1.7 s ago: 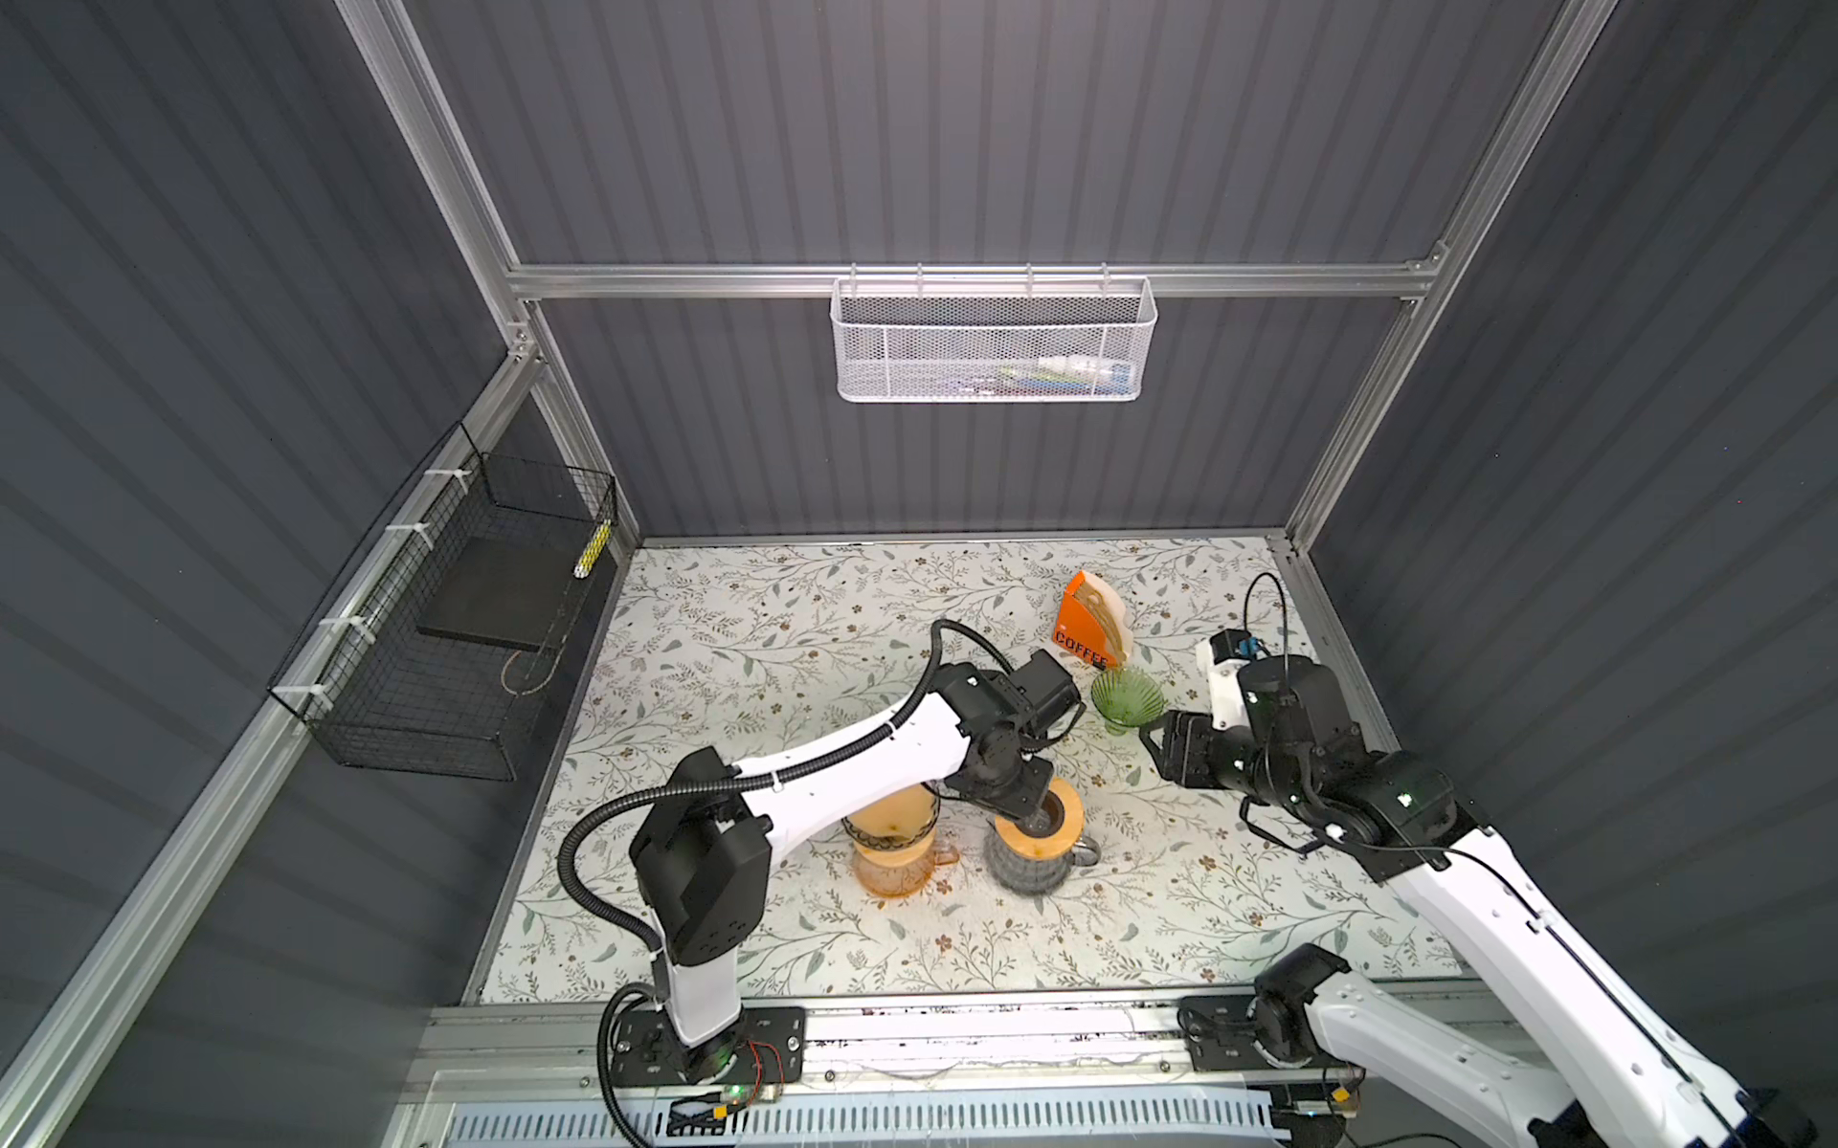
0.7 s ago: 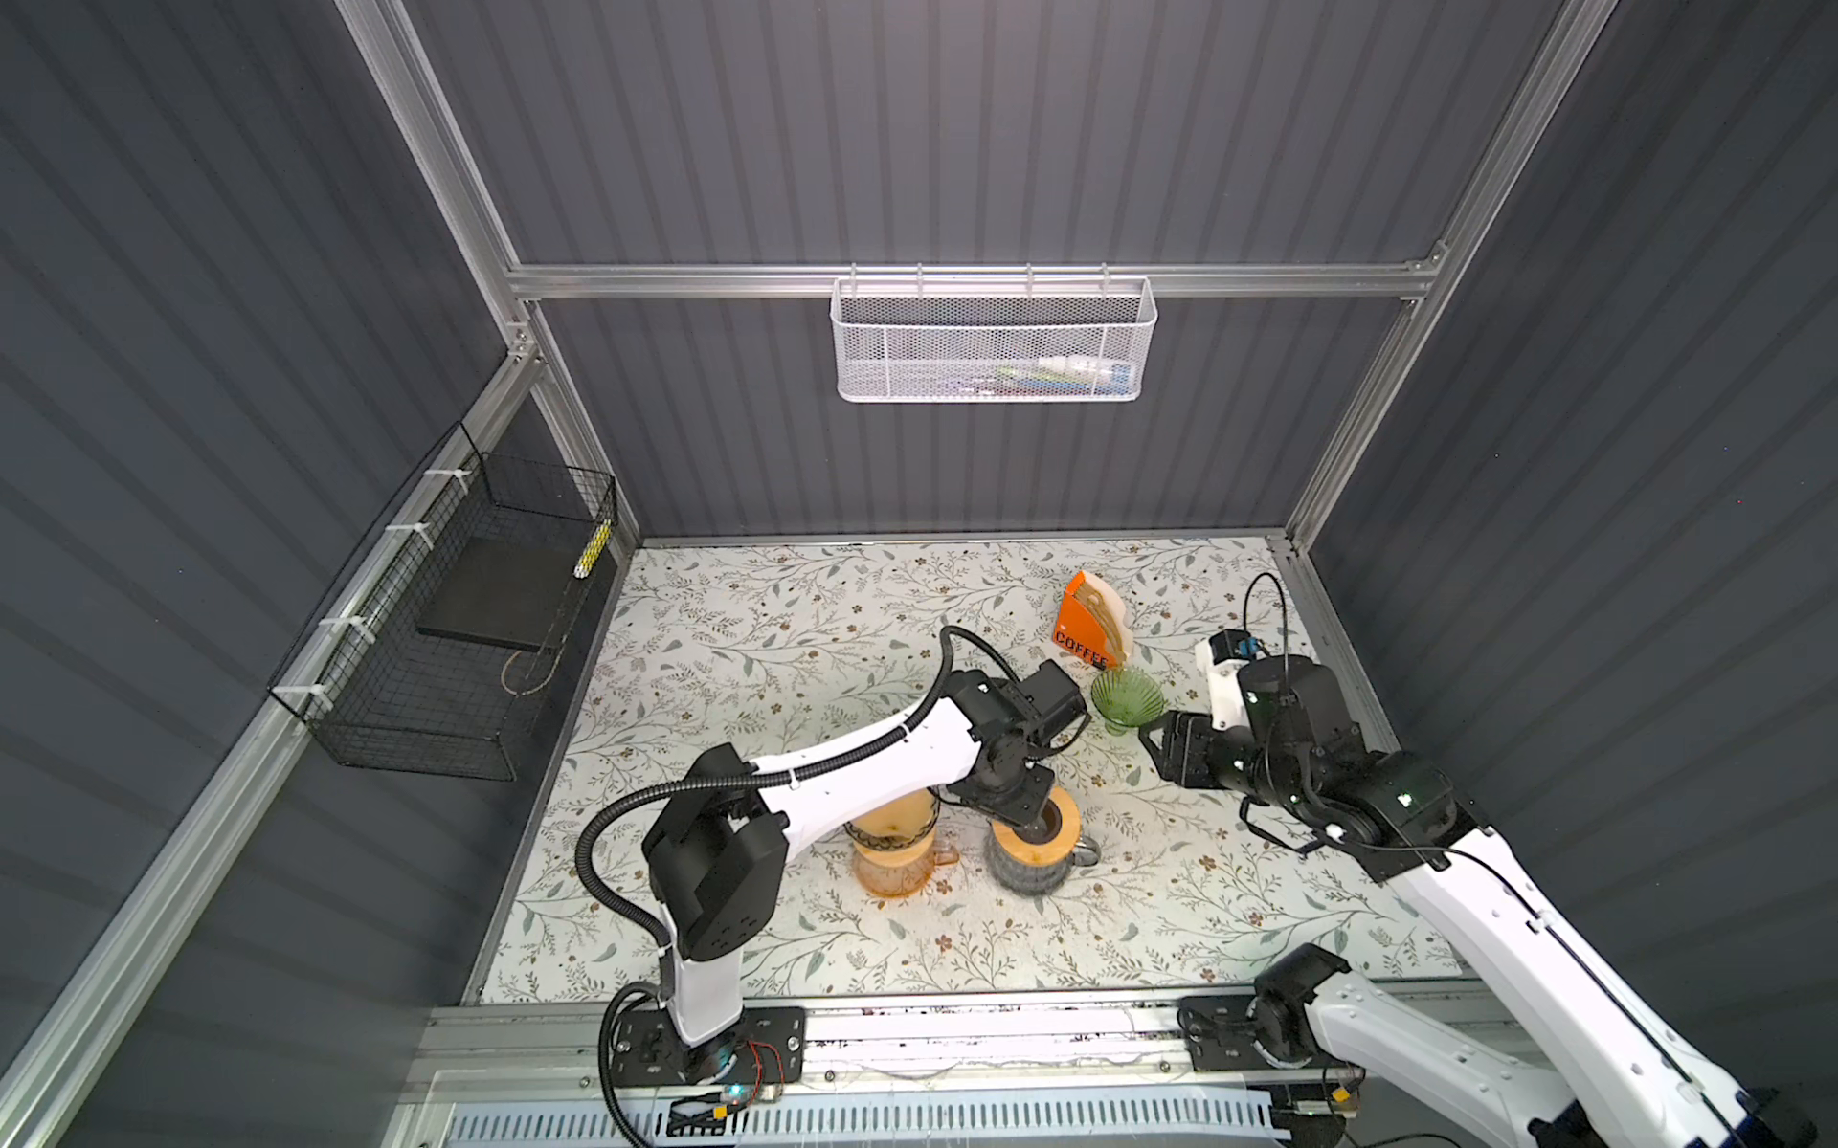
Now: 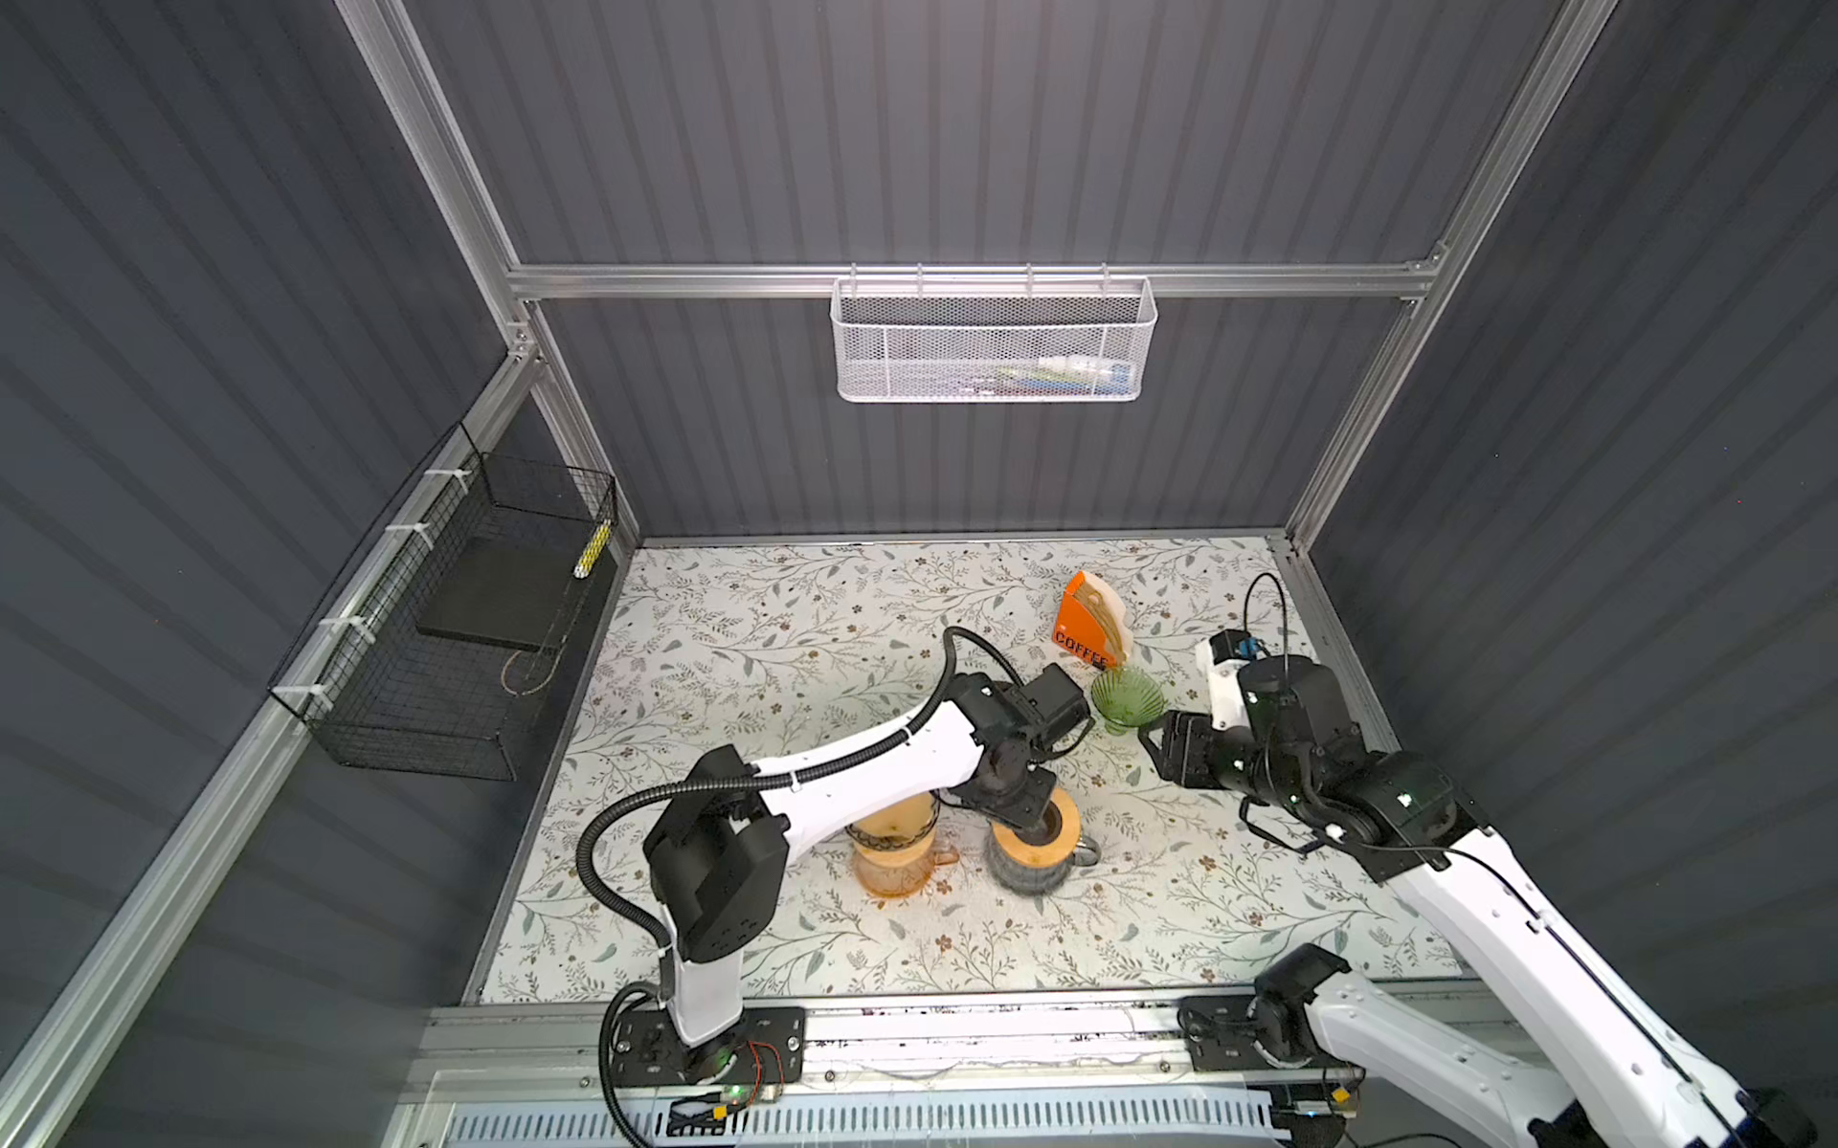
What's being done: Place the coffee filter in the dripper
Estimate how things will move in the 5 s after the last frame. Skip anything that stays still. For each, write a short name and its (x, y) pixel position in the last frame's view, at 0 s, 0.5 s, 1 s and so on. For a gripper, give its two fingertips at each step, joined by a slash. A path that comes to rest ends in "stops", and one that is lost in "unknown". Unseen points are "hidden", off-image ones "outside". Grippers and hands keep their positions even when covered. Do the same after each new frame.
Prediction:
robot's left gripper: (1004, 801)/(1025, 811) (1002, 800)/(1030, 814) (1004, 792)/(1033, 806) (1008, 777)/(1038, 791) (1037, 715)/(1067, 725) (1013, 651)/(1046, 655) (1004, 652)/(1037, 655) (1002, 664)/(1034, 667) (997, 667)/(1029, 670) (993, 673)/(1025, 676) (982, 679)/(1015, 683)
robot's right gripper: (1141, 732)/(1181, 735) (1141, 732)/(1181, 735) (1141, 731)/(1182, 735) (1145, 725)/(1187, 729) (1155, 707)/(1197, 720) (1160, 703)/(1193, 722) (1147, 709)/(1167, 722) (1145, 706)/(1155, 713) stops

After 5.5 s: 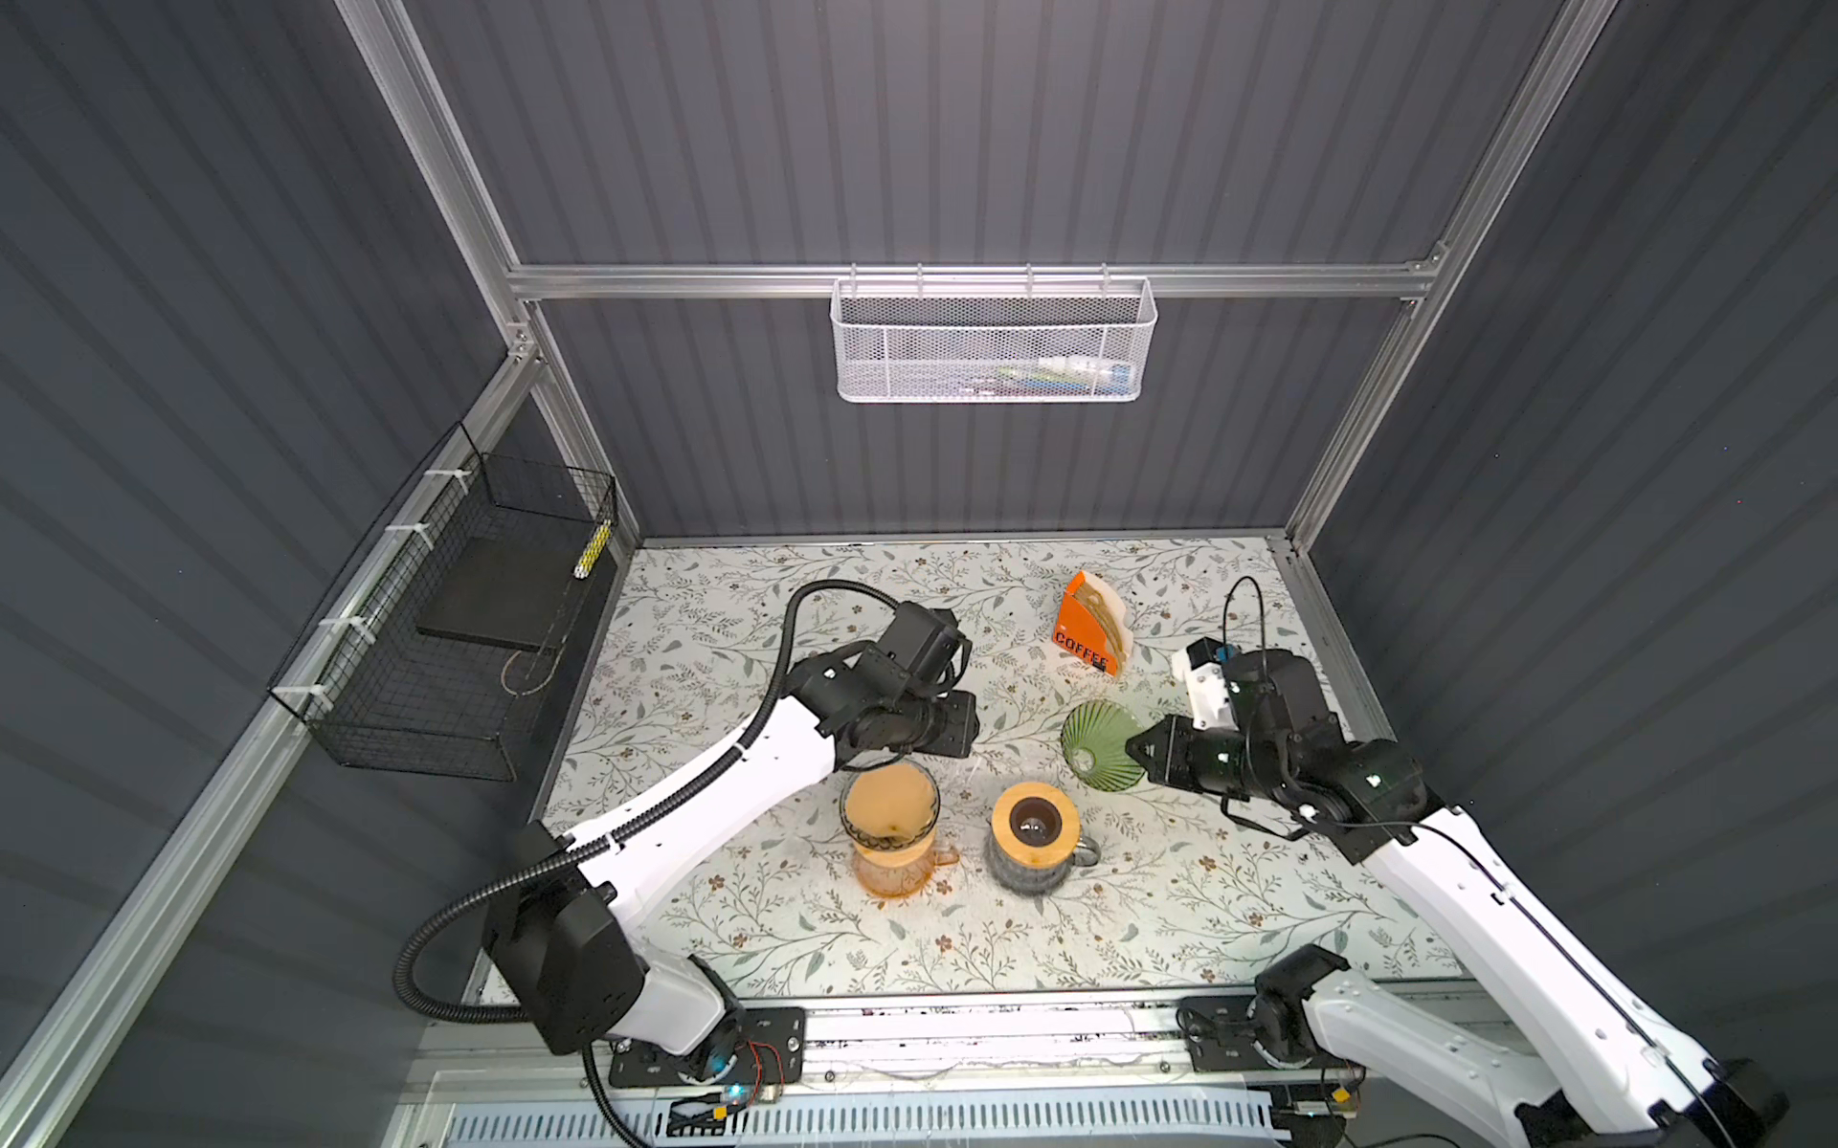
green glass dripper: (1103, 746) (1081, 756) (1064, 771) (1051, 781) (1046, 788) (1043, 797) stops
robot's left gripper: (946, 719)/(978, 723) (933, 718)/(964, 723) (933, 715)/(962, 720) (948, 735)/(974, 741) (974, 755)/(996, 764) (988, 767)/(1008, 775) (993, 774)/(1010, 782) (995, 780)/(1007, 786) stops
robot's right gripper: (1129, 747)/(1131, 747) (1104, 757)/(1106, 757) (1091, 766)/(1094, 766) (1078, 777)/(1081, 777) (1075, 781)/(1078, 781) (1075, 790)/(1078, 790) stops

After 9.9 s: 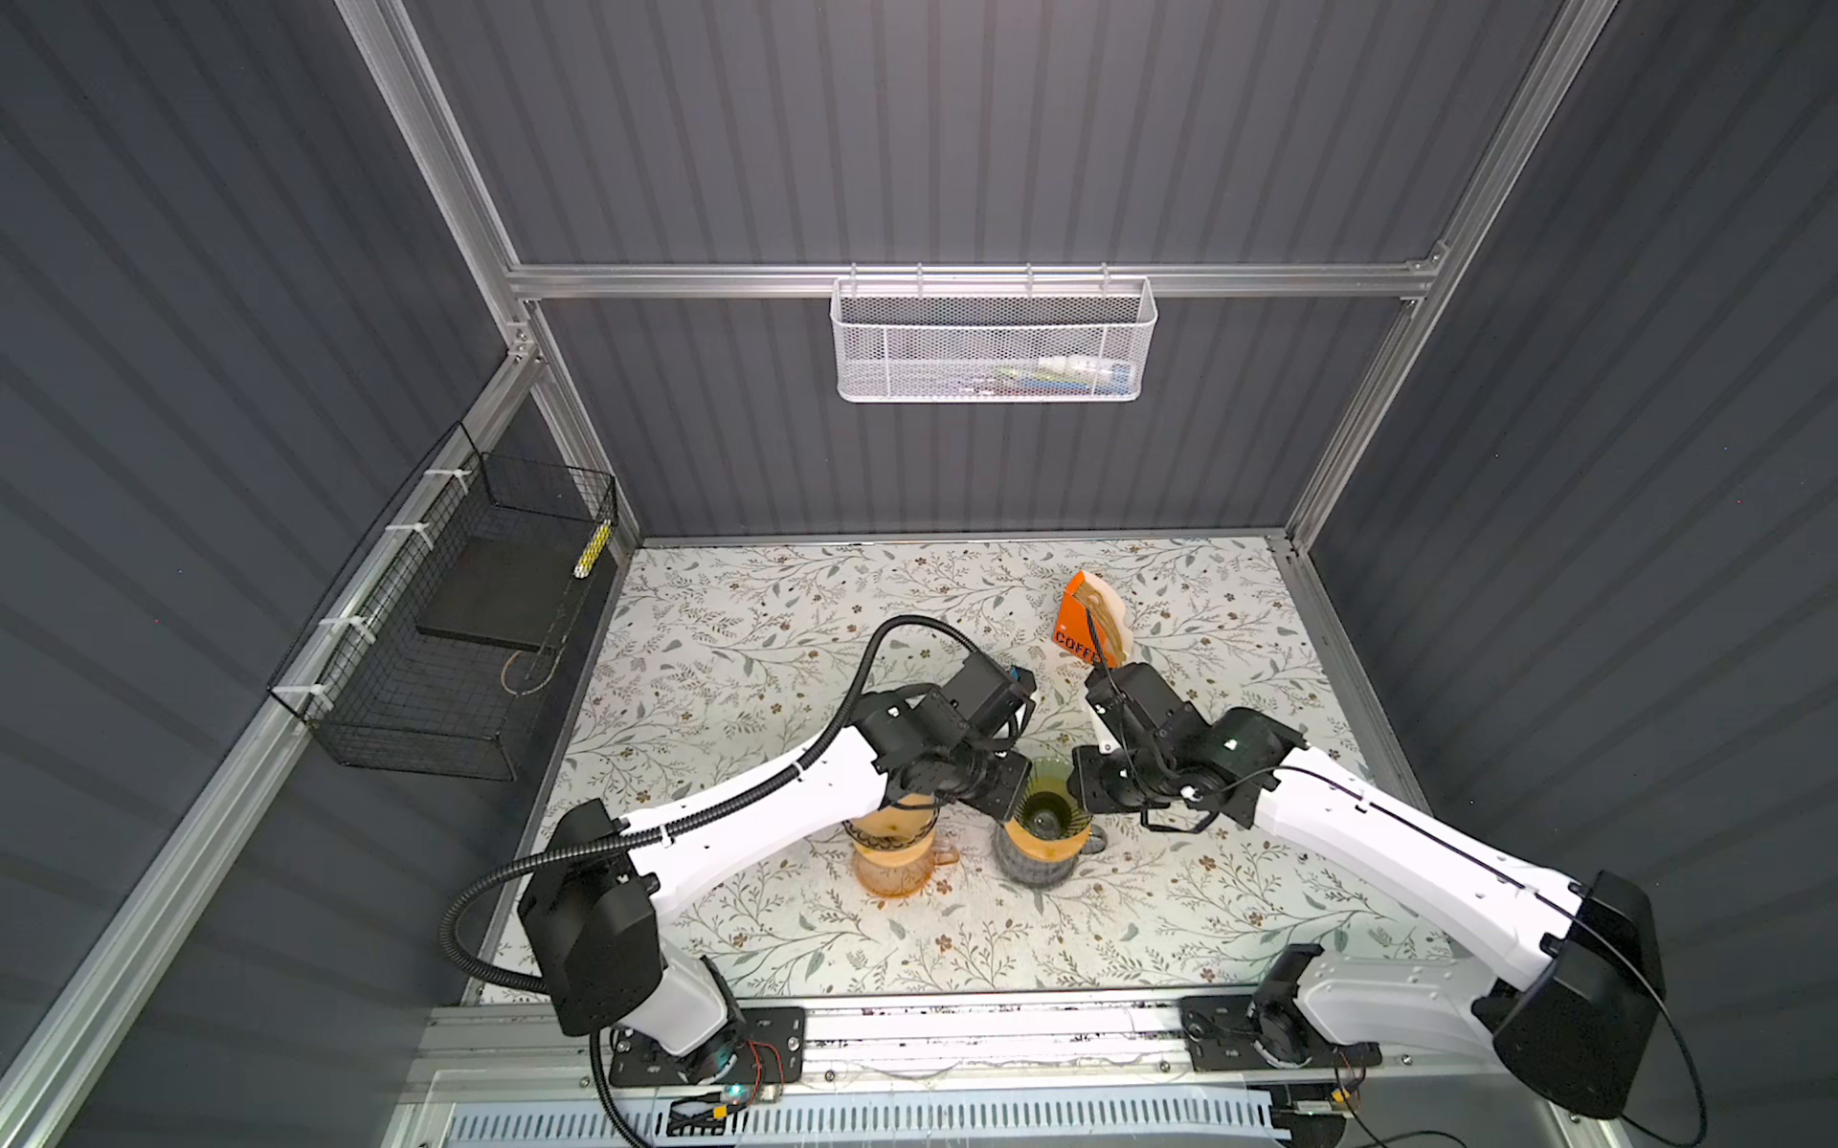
robot's left gripper: (1014, 782)/(1021, 786) (1008, 781)/(1018, 786) (1006, 778)/(1017, 784) (1004, 771)/(1014, 776) (999, 747)/(1010, 751) (973, 686)/(985, 687) (948, 646)/(958, 645) stops
robot's right gripper: (1071, 786)/(1080, 786) (1068, 785)/(1078, 785) (1064, 785)/(1081, 784) (1074, 773)/(1095, 774) (1123, 739)/(1146, 742) (1163, 703)/(1181, 709) (1154, 661)/(1169, 664) (1131, 652)/(1146, 655) (1123, 656)/(1136, 658) stops

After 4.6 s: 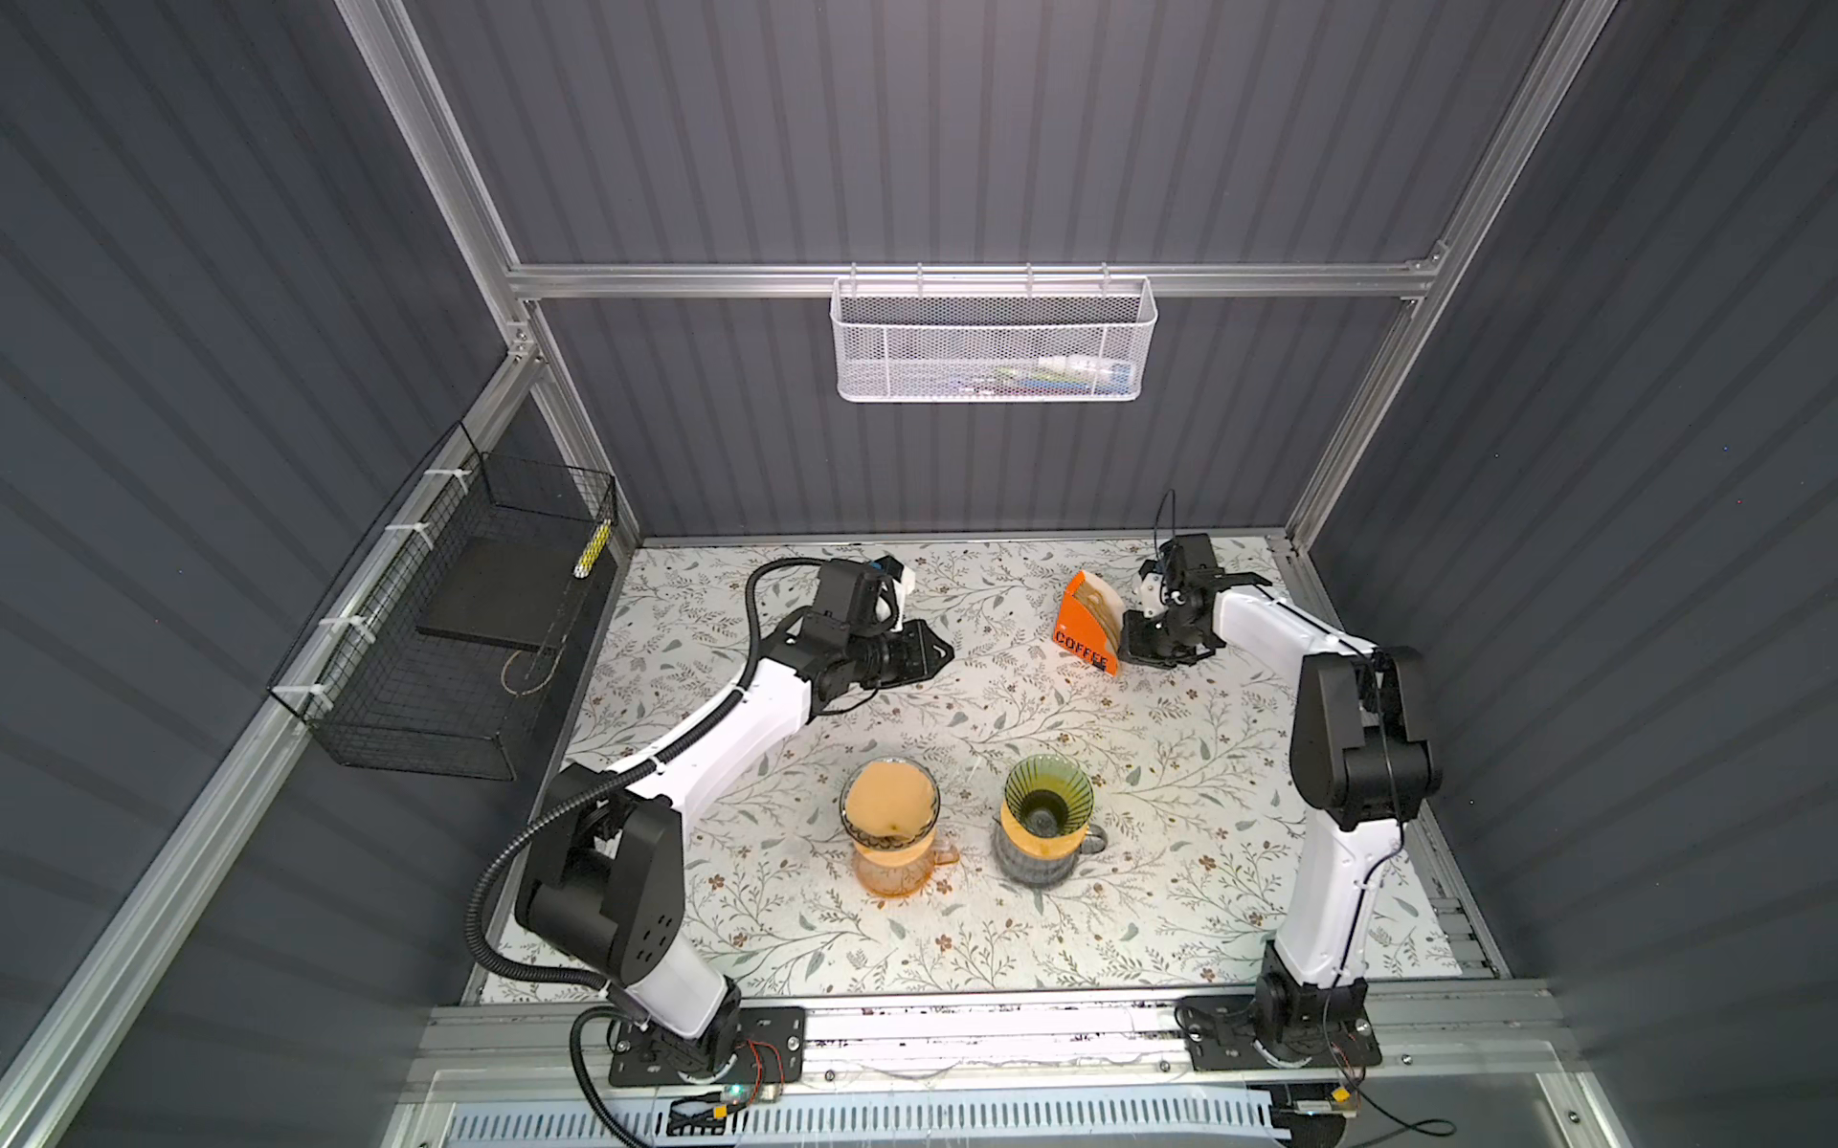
brown paper coffee filter: (1103, 617) (1103, 617) (1103, 617) (1103, 617) (1103, 617) (1103, 621) (1105, 627) (1108, 633) (1113, 646) (1130, 653) (1108, 661)
robot's right gripper: (1117, 657)/(1128, 659) (1116, 653)/(1128, 655) (1117, 652)/(1127, 654) (1114, 657)/(1122, 658) (1119, 660)/(1120, 660) (1122, 656)/(1122, 656) (1125, 662)/(1126, 662) (1129, 668)/(1130, 668) (1136, 676)/(1136, 676) (1138, 685)/(1139, 686) (1107, 703)/(1108, 703)

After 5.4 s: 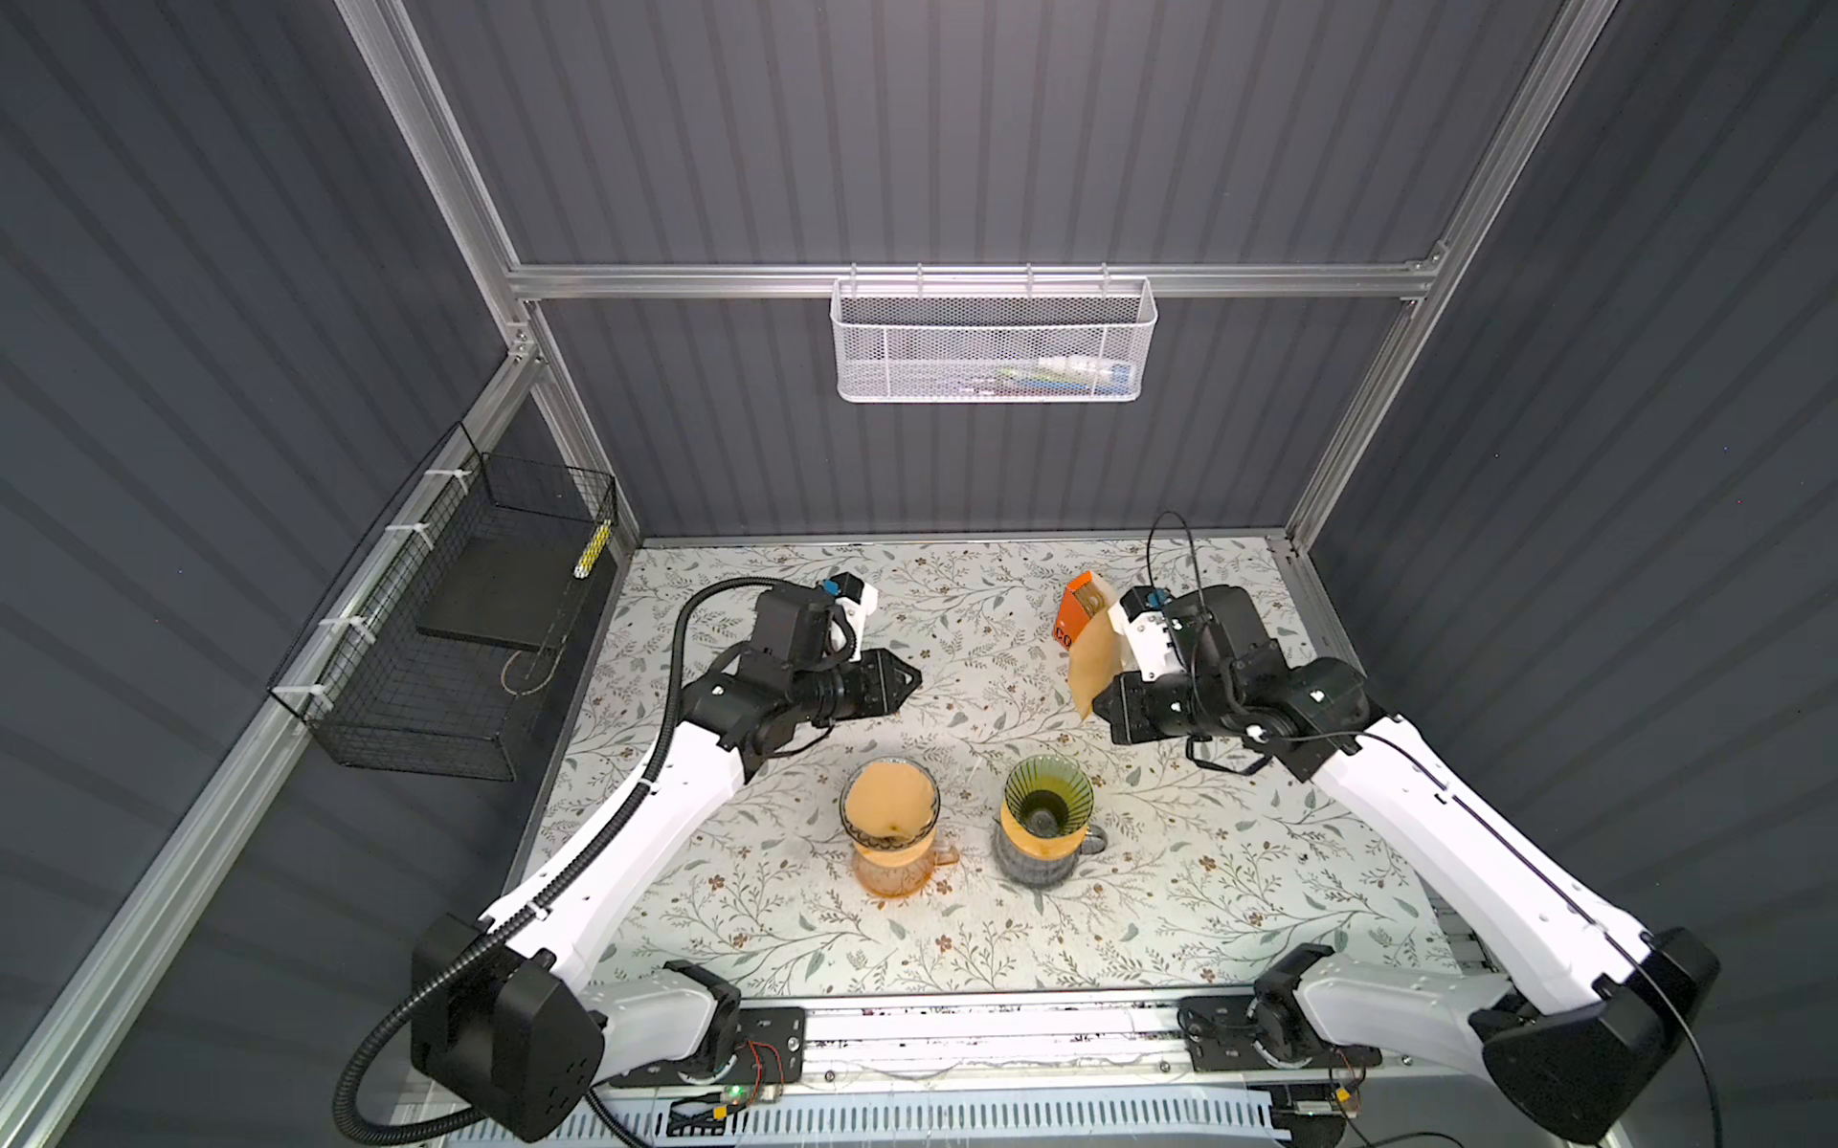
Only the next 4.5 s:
brown paper coffee filter: (1094, 663) (1077, 712) (1043, 763) (1037, 775) (1040, 772) (1057, 784) (1051, 781) (1061, 795) stops
robot's left gripper: (903, 674)/(916, 672) (891, 683)/(906, 682) (885, 689)/(900, 688) (884, 689)/(899, 688) (932, 715)/(946, 717) (974, 729)/(988, 731) (1021, 754)/(1035, 759) (1027, 756)/(1038, 759) (1052, 752)/(1063, 756) (1100, 779)/(1111, 786)
robot's right gripper: (1095, 706)/(1095, 706) (1079, 759)/(1080, 759) (1050, 808)/(1050, 808) (1043, 817)/(1043, 817) (1045, 818)/(1046, 817) (1046, 815)/(1063, 812) (1057, 803)/(1078, 800) (1066, 792)/(1078, 790) (1085, 786)/(1096, 784) (1131, 787)/(1144, 787)

